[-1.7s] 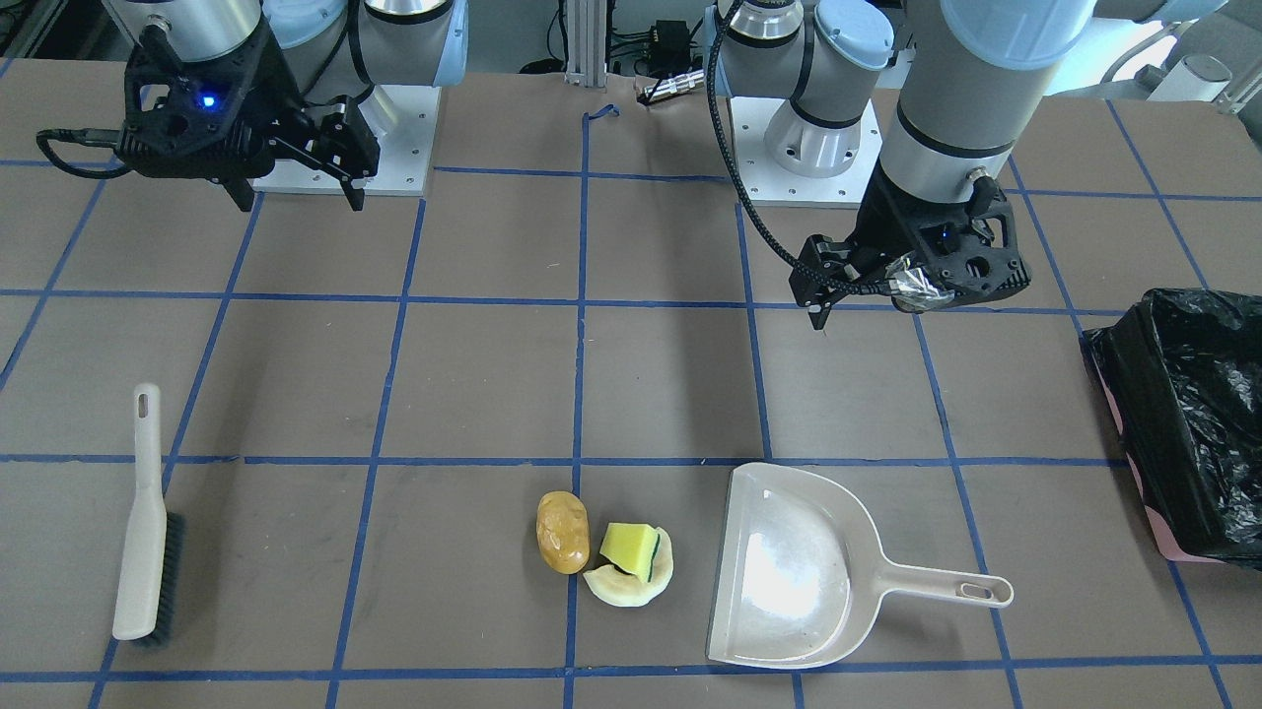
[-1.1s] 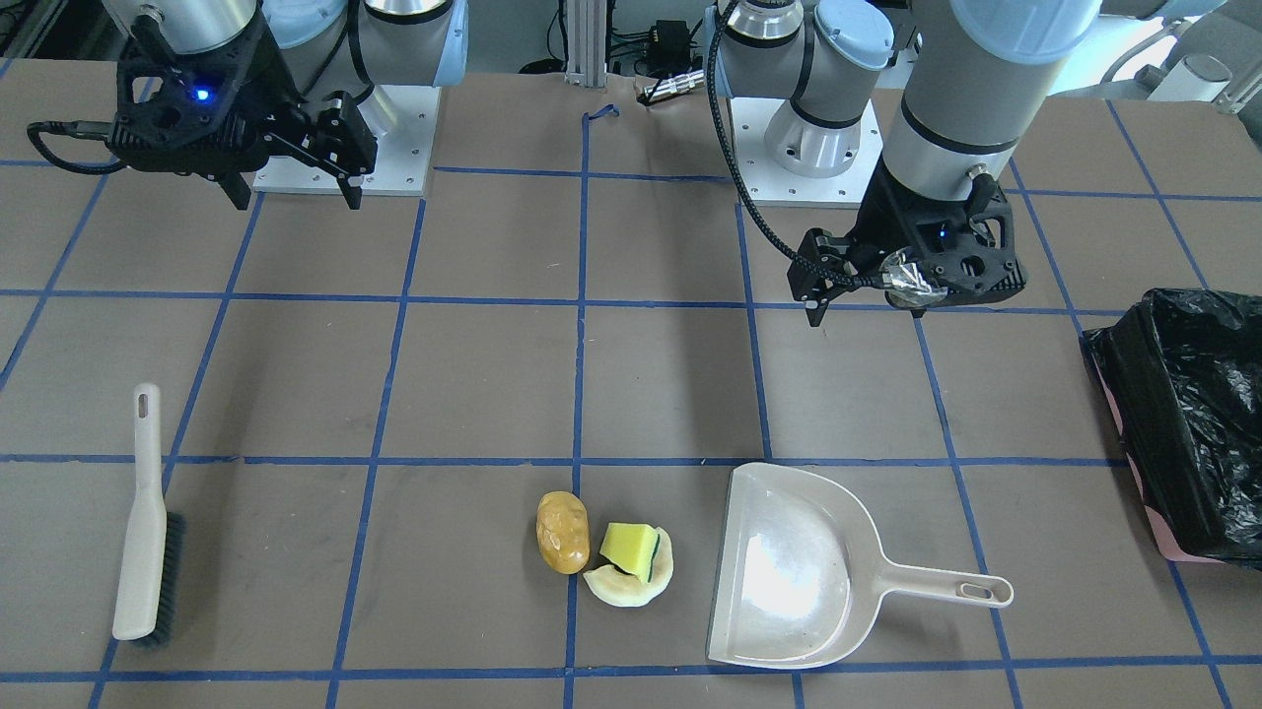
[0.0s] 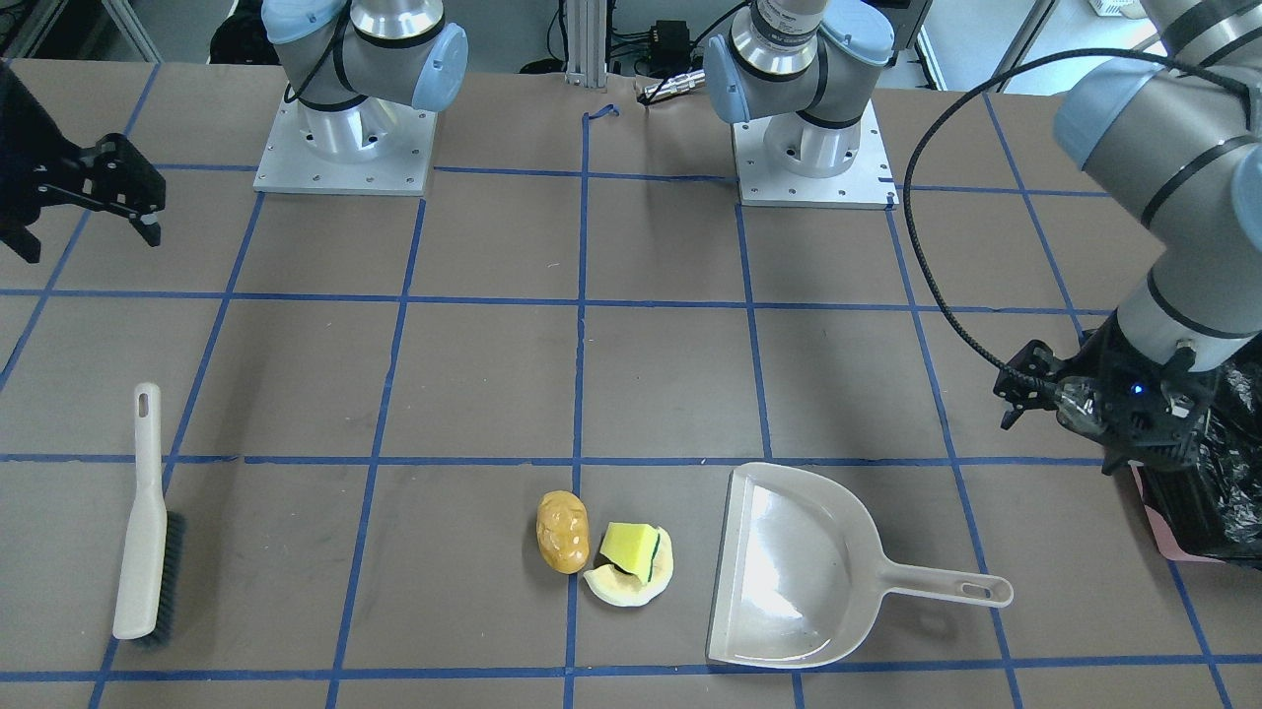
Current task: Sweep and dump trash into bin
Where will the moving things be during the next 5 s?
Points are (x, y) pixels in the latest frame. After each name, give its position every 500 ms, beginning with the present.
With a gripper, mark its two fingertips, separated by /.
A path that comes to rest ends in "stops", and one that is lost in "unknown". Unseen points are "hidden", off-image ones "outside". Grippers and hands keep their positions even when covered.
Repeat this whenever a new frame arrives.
white hand brush: (146, 526) (146, 526) (146, 526) (146, 526) (146, 526) (146, 526) (149, 526) (180, 525) (210, 525) (243, 524) (362, 508)
robot's left gripper: (1097, 466)/(1005, 426) (1048, 521)/(967, 470) (1022, 557)/(958, 488) (997, 616)/(955, 534) (961, 617)/(946, 535) (967, 609)/(954, 528) (963, 613)/(950, 537) (954, 602)/(946, 552) (948, 592)/(943, 563) (937, 592)/(933, 563) (933, 591)/(929, 563)
robot's right gripper: (156, 242)/(45, 257) (105, 300)/(1, 319) (131, 361)/(39, 381) (150, 413)/(63, 430) (176, 423)/(93, 440) (188, 429)/(113, 446) (182, 432)/(128, 444) (172, 435)/(145, 441) (172, 435)/(150, 439) (269, 433)/(247, 435) (399, 420)/(378, 419)

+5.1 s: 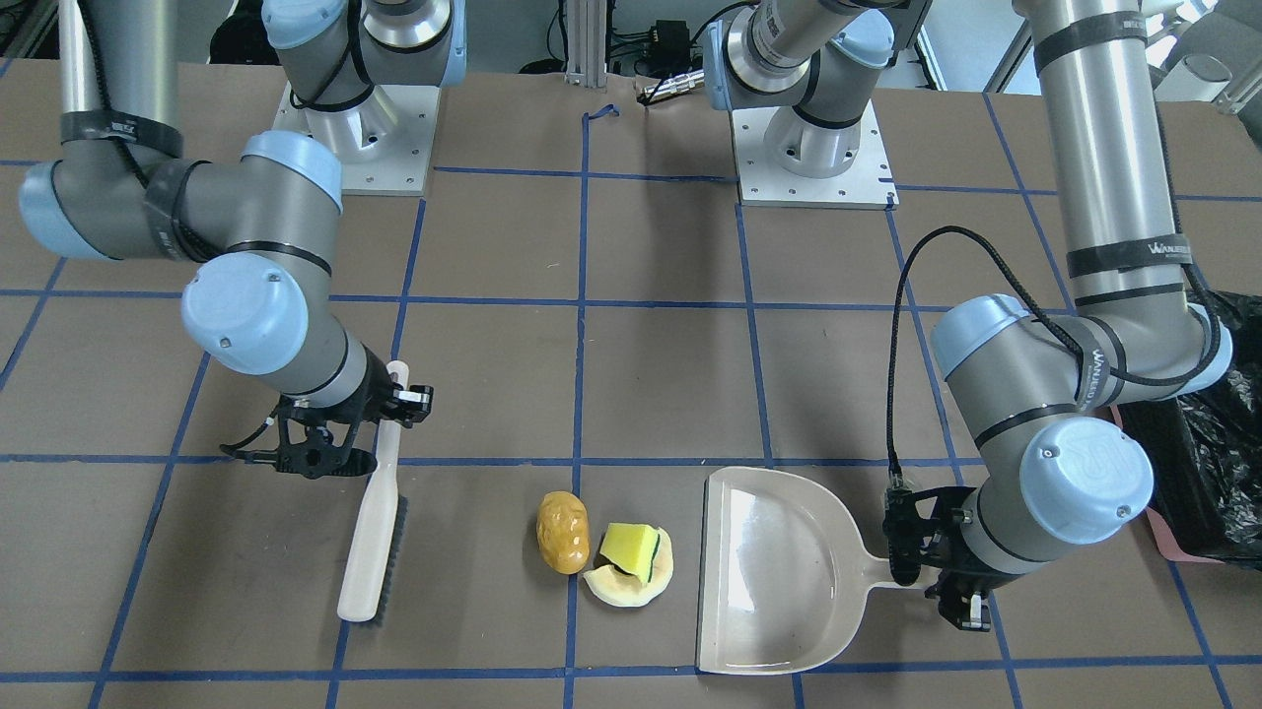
white hand brush: (375, 506) (434, 504) (493, 502) (553, 500) (622, 511) (662, 498) (693, 478) (725, 457) (627, 447) (476, 460) (317, 477)
white dustpan: (807, 571) (802, 570) (798, 569) (793, 567) (785, 569) (782, 570) (782, 570) (781, 571) (788, 576) (879, 562) (983, 544)
orange-brown potato: (562, 532) (573, 534) (585, 537) (596, 539) (663, 548) (708, 553) (745, 558) (782, 563) (788, 567) (885, 546) (998, 521)
yellow and green sponge: (629, 549) (635, 551) (641, 553) (646, 555) (690, 586) (716, 598) (736, 604) (757, 610) (771, 617) (879, 600) (1002, 578)
pale curved fruit slice: (635, 577) (639, 579) (644, 581) (648, 583) (684, 613) (699, 623) (708, 625) (718, 628) (728, 637) (834, 623) (956, 605)
robot's left gripper: (931, 591)/(928, 563) (917, 590)/(914, 562) (913, 590)/(911, 562) (917, 590)/(915, 562) (911, 592)/(909, 563) (910, 593)/(907, 564) (910, 593)/(907, 564) (907, 593)/(905, 564) (911, 593)/(907, 564) (976, 588)/(967, 559) (1108, 553)/(1093, 524)
robot's right gripper: (410, 417)/(389, 416) (489, 396)/(469, 394) (535, 389)/(515, 386) (590, 398)/(570, 394) (658, 413)/(638, 409) (732, 413)/(712, 411) (772, 395)/(752, 393) (756, 359)/(735, 356) (673, 339)/(651, 334) (506, 355)/(483, 351) (342, 378)/(319, 376)

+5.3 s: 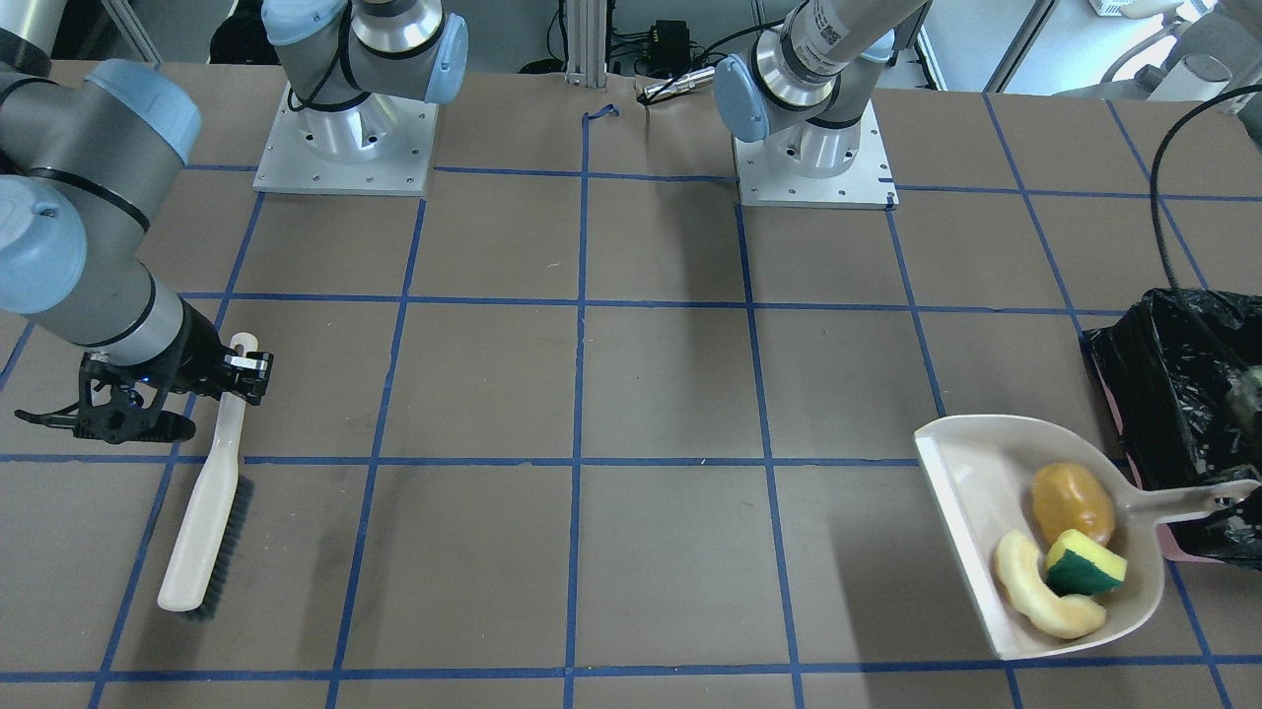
white hand brush: (211, 488) (184, 502) (156, 516) (143, 525) stops
white dustpan: (1053, 532) (1133, 477) (1212, 423) (1255, 381) (1257, 353) (1258, 361) (1258, 406) hidden hidden hidden (1258, 413)
orange-brown potato: (1073, 504) (1147, 471) (1221, 437) (1260, 420) hidden hidden (1225, 349) (1206, 358) (1185, 369) (1175, 374) (1175, 374)
pale curved fruit slice: (1037, 593) hidden hidden hidden hidden hidden hidden hidden hidden hidden (1184, 406)
robot's left gripper: (1205, 521)/(1188, 492) outside outside outside outside outside outside outside outside outside outside
robot's right gripper: (260, 396)/(237, 395) (202, 419)/(179, 419) (191, 430)/(168, 429) (187, 437)/(165, 436) (189, 445)/(166, 444) (188, 446)/(112, 443) (142, 371)/(46, 365) (146, 282)/(42, 276) (270, 273)/(166, 274) (321, 253)/(217, 254) (332, 236)/(230, 239)

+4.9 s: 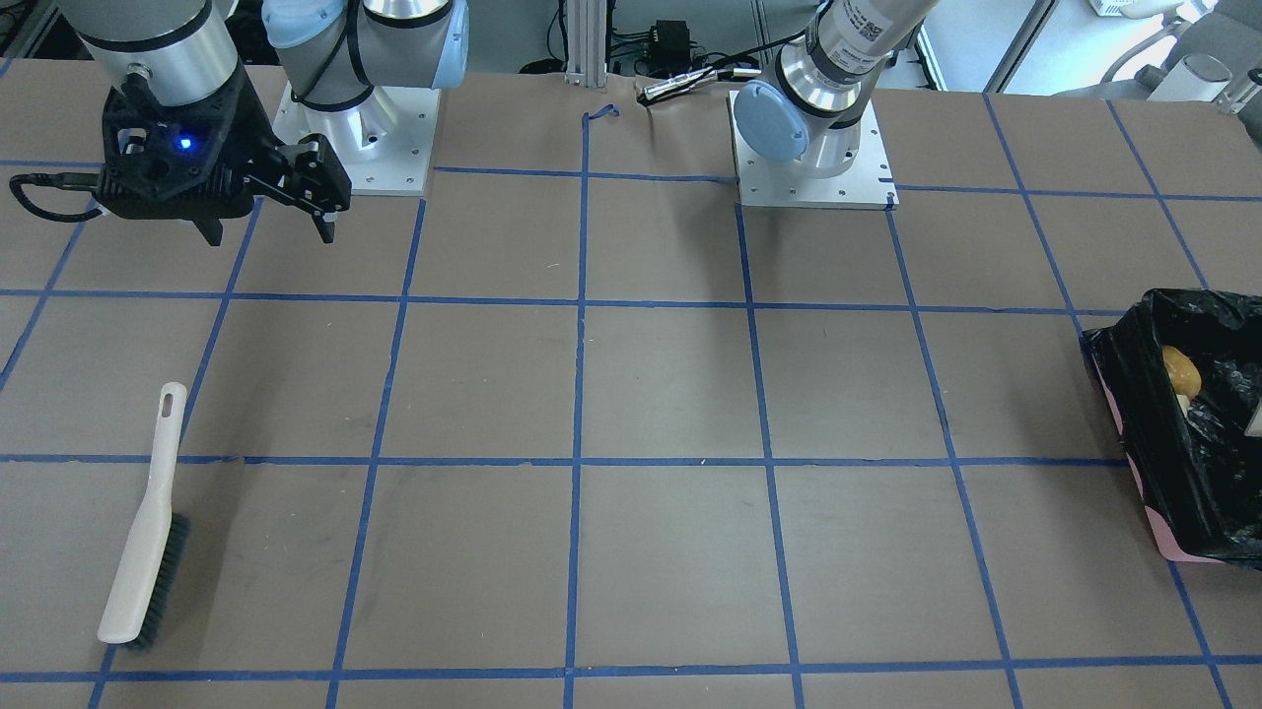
white dustpan: (1258, 418) (1256, 389) (1255, 343) (1207, 376) (1086, 452) (931, 539) (886, 562) (847, 581) (823, 592) stops
robot's left gripper: outside outside outside outside outside/(1253, 460) (1079, 554)/(1069, 522) (984, 591)/(973, 560) (965, 606)/(957, 575) (952, 601)/(946, 571) stops

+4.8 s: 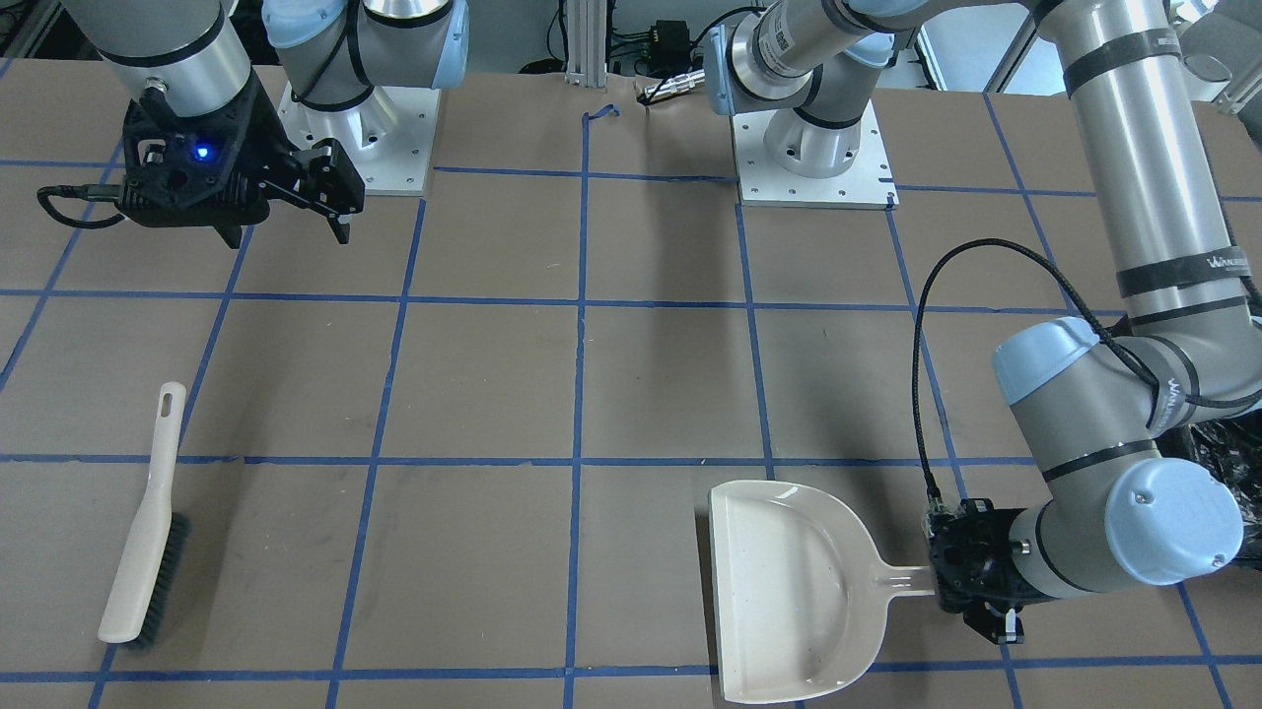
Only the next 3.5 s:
robot's left gripper: (947, 595)/(941, 566) (954, 609)/(942, 558) (949, 607)/(926, 540) (894, 539)/(848, 470) (893, 437)/(817, 378) (889, 345)/(789, 307) (869, 279)/(775, 254) (875, 257)/(783, 246)

